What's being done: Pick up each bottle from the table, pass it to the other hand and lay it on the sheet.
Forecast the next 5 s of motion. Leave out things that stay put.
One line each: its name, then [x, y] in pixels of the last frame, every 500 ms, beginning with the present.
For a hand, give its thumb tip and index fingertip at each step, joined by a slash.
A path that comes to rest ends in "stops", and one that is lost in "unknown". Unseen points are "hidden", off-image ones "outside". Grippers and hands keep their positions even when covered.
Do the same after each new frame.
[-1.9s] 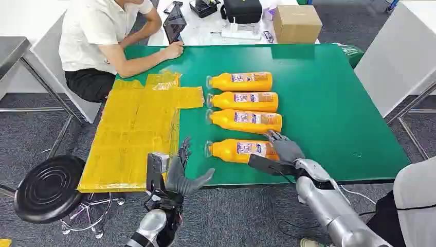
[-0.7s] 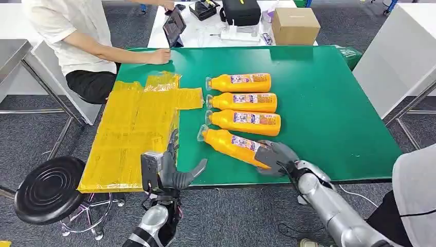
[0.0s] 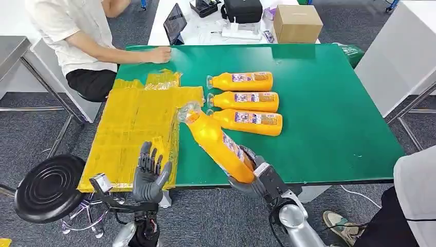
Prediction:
orange juice bottle: [219, 145] [178, 155] [168, 157] [157, 159] [146, 161] [153, 148] [160, 135] [156, 144] stops
black smartphone: hidden [161, 48] [163, 52] [165, 56] [167, 61] [169, 59] [172, 57] [167, 60] stops
left robot hand: [170, 163]/[148, 143] [174, 171]/[164, 150] [168, 169]/[159, 147] [163, 167]/[154, 144] [157, 165]/[150, 141] [165, 152]/[156, 131] [173, 140]/[162, 121] [171, 152]/[166, 129] [169, 157]/[171, 128] [175, 160]/[176, 121] [189, 152]/[178, 111]
right robot hand: [230, 179]/[240, 146] [199, 186]/[205, 151] [195, 189]/[199, 151] [191, 192]/[192, 152] [187, 195]/[186, 153] [219, 179]/[220, 133] [251, 164]/[254, 113] [244, 164]/[244, 116] [243, 168]/[245, 120] [246, 171]/[252, 125] [246, 171]/[258, 127]
human hand on the left: [170, 47]/[172, 52] [164, 61]/[170, 65] [165, 61]/[171, 65] [165, 60]/[172, 66] [166, 60]/[174, 67] [165, 58]/[174, 65] [164, 55]/[175, 63] [164, 58]/[175, 67] [166, 62]/[176, 70] [182, 75]/[188, 84] [214, 109]/[222, 120]
human hand on the right: outside [168, 42]/[164, 55] [168, 45]/[167, 56] [168, 48]/[169, 57] [168, 52]/[172, 58] [170, 50]/[174, 57] [172, 48]/[176, 55] [168, 50]/[172, 58] [168, 52]/[172, 59] [169, 52]/[173, 59] [171, 53]/[175, 59]
second person's hand: outside outside outside outside outside outside [396, 65]/[384, 54] [386, 78]/[371, 67] [401, 78]/[384, 68] outside outside

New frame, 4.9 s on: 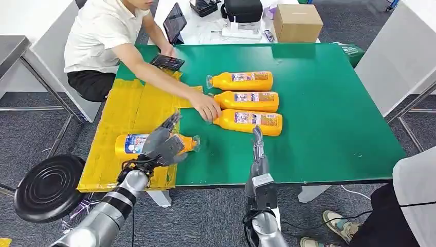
orange juice bottle: [155, 145] [155, 145] [147, 104] [144, 76] [146, 71] stops
orange juice bottle: [247, 121] [255, 149] [255, 149] [255, 147] [254, 142] [255, 136] [254, 134] [243, 138] [232, 136] [211, 137] [190, 144]
black smartphone: [168, 63] [170, 63] [167, 53] [163, 41] [162, 30] [165, 25] [166, 24] [165, 25] [161, 29] [158, 34] [158, 36]
left robot hand: [187, 155]/[179, 113] [197, 143]/[172, 102] [209, 150]/[186, 114] [219, 156]/[198, 124] [222, 157]/[203, 127] [222, 157]/[204, 127] [221, 154]/[202, 124] [214, 154]/[193, 126] [209, 163]/[190, 132] [207, 166]/[192, 136] [202, 162]/[184, 134]
right robot hand: [249, 172]/[257, 126] [234, 165]/[263, 129] [241, 164]/[265, 129] [249, 161]/[268, 128] [256, 154]/[271, 125] [262, 151]/[271, 126] [266, 156]/[270, 130] [255, 167]/[259, 137] [240, 168]/[248, 136] [220, 172]/[228, 137] [204, 179]/[210, 142]
human hand on the left: [213, 102]/[220, 114] [219, 136]/[228, 145] [186, 97]/[191, 108] [167, 67]/[170, 77] [166, 43]/[170, 50] [161, 22]/[167, 27] [160, 23]/[166, 29] [161, 24]/[167, 31] [169, 71]/[172, 77] [174, 92]/[174, 98] [174, 92]/[174, 97]
human hand on the right: [171, 53]/[175, 59] [172, 53]/[176, 59] [169, 45]/[171, 53] [166, 32]/[167, 43] [163, 18]/[166, 31] [160, 15]/[166, 26] [160, 17]/[166, 26] [160, 17]/[167, 27] [160, 15]/[167, 30] stops

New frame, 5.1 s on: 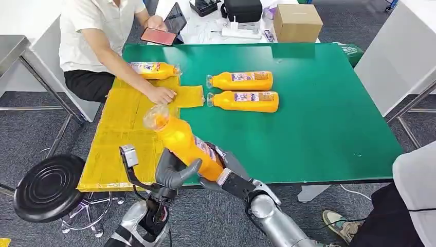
orange juice bottle: [187, 145] [182, 147] [178, 152] [174, 154] [145, 143] [135, 139] [148, 145] [159, 149] [166, 150] stops
orange juice bottle: [245, 102] [245, 102] [245, 102] [245, 102] [245, 102] [245, 102] [245, 102] [245, 102] [245, 102] [247, 110] [254, 129]
black smartphone: [158, 37] [157, 38] [156, 35] [156, 33] [156, 33] [156, 34] [155, 35] [155, 35] [156, 35] [159, 39] [166, 50]
left robot hand: [200, 160]/[183, 133] [198, 159]/[183, 124] [193, 163]/[183, 131] [189, 165]/[180, 134] [164, 148]/[139, 134] [153, 142]/[128, 133] [162, 152]/[153, 133] [170, 160]/[174, 133] [181, 162]/[189, 131] [190, 157]/[192, 127] [182, 149]/[177, 121]
right robot hand: [201, 180]/[206, 143] [198, 181]/[203, 144] [197, 189]/[193, 140] [197, 195]/[196, 143] [224, 186]/[232, 137] [246, 174]/[257, 126] [254, 166]/[262, 118] [257, 162]/[264, 114] [255, 163]/[263, 117] [255, 164]/[268, 120] [255, 167]/[274, 123]
human hand on the left: [174, 92]/[174, 97] [174, 92]/[174, 97] [175, 92]/[174, 97] [175, 92]/[174, 97] [175, 92]/[174, 97] [175, 92]/[174, 97] [175, 92]/[174, 97] [174, 92]/[174, 98] [173, 92]/[172, 98] [180, 100]/[180, 107] [201, 119]/[205, 127]
human hand on the right: [160, 18]/[167, 33] [159, 18]/[166, 33] [158, 15]/[165, 31] [157, 14]/[164, 29] [158, 14]/[165, 29] [158, 14]/[165, 30] [157, 14]/[164, 31] [157, 14]/[164, 31] [158, 15]/[165, 31] [161, 21]/[168, 35] [168, 36]/[173, 47]
second person's hand: outside outside outside outside [431, 76]/[420, 61] [422, 79]/[411, 65] [408, 84]/[396, 71] [399, 87]/[387, 75] outside outside outside

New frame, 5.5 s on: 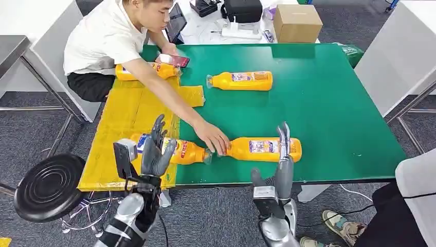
orange juice bottle: [168, 150] [151, 127] [140, 87] stops
orange juice bottle: [262, 149] [262, 149] [262, 147] [266, 144] [269, 143] [269, 144] [270, 143] [270, 142] [259, 142] [245, 141] [230, 143]
black smartphone: [172, 60] [172, 59] [171, 57] [162, 26] [156, 20] [155, 23] [155, 28] [155, 30] stops
left robot hand: [174, 141]/[163, 115] [191, 158]/[166, 123] [204, 166]/[178, 128] [213, 173]/[195, 137] [212, 173]/[194, 137] [212, 175]/[197, 139] [212, 174]/[197, 139] [212, 173]/[197, 138] [200, 172]/[185, 144] [186, 170]/[169, 152] [187, 171]/[169, 150]
right robot hand: [255, 169]/[281, 126] [258, 169]/[279, 134] [259, 171]/[277, 135] [266, 161]/[279, 128] [271, 159]/[283, 126] [272, 157]/[281, 125] [271, 156]/[276, 126] [272, 154]/[274, 130] [261, 158]/[265, 133] [246, 163]/[255, 137] [232, 167]/[243, 140]
human hand on the left: [222, 139]/[230, 147] [184, 128]/[185, 139] [157, 85]/[156, 100] [129, 113]/[131, 127] stops
human hand on the right: [175, 50]/[179, 59] [174, 50]/[179, 59] [173, 45]/[179, 56] [161, 15]/[164, 27] [155, 15]/[161, 24] [154, 18]/[160, 26] [155, 19]/[163, 29] [156, 21]/[165, 32] stops

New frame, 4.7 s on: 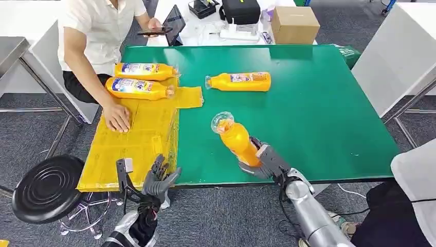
orange juice bottle: [239, 141] [225, 145] [212, 147] [202, 149] [192, 150] [194, 150] [195, 154] stops
black smartphone: [154, 32] [159, 30] [162, 28] [164, 23] [166, 18] [167, 19] [166, 20] stops
left robot hand: [180, 169]/[162, 156] [191, 173]/[174, 147] [199, 174]/[181, 143] [200, 171]/[180, 145] [202, 169]/[178, 147] [200, 165]/[175, 143] [199, 163]/[174, 144] [202, 165]/[176, 147] [203, 166]/[177, 148] [203, 163]/[177, 146] [202, 160]/[177, 143]
right robot hand: [240, 165]/[251, 138] [226, 168]/[238, 141] [215, 170]/[225, 142] [208, 172]/[215, 142] [202, 173]/[204, 142] [198, 176]/[206, 145] [196, 179]/[208, 150] [197, 181]/[209, 152] [197, 181]/[208, 152] [197, 179]/[208, 151] [195, 178]/[207, 146]
human hand on the right: [156, 20]/[162, 33] [159, 17]/[166, 29] [162, 13]/[169, 26] [163, 10]/[170, 22] stops

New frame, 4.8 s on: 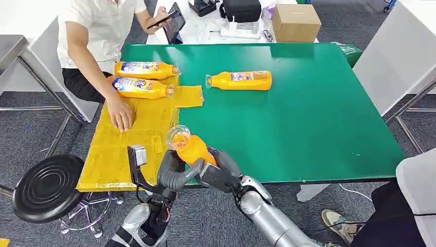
orange juice bottle: [196, 154] [196, 154] [191, 147] [182, 139] [176, 127] [161, 126] [148, 134] [151, 142] [152, 147] stops
left robot hand: [202, 160]/[177, 144] [202, 160]/[177, 143] [200, 154]/[173, 135] [195, 146]/[170, 122] [193, 139]/[183, 108] [181, 137]/[179, 110] [172, 143]/[169, 120] [174, 152]/[173, 123] [182, 156]/[180, 121] [188, 147]/[182, 114] [193, 128]/[172, 98]
right robot hand: [196, 177]/[208, 148] [193, 179]/[206, 143] [195, 177]/[209, 137] [216, 167]/[232, 126] [260, 153]/[270, 113] [262, 154]/[269, 115] [262, 154]/[265, 118] [258, 155]/[260, 121] [257, 157]/[258, 124] [259, 158]/[263, 126] [267, 162]/[279, 128]
human hand on the left: [133, 114]/[131, 127] [133, 114]/[131, 127] [133, 114]/[131, 127] [133, 113]/[131, 126] [119, 113]/[115, 124] [112, 114]/[103, 127] [111, 115]/[100, 128] [111, 115]/[100, 128] [111, 115]/[100, 128] [120, 108]/[112, 120] [157, 79]/[160, 89]
second person's hand: outside outside outside outside outside [422, 74]/[406, 62] [421, 75]/[403, 65] [426, 72]/[410, 62] [433, 67]/[420, 57] outside outside

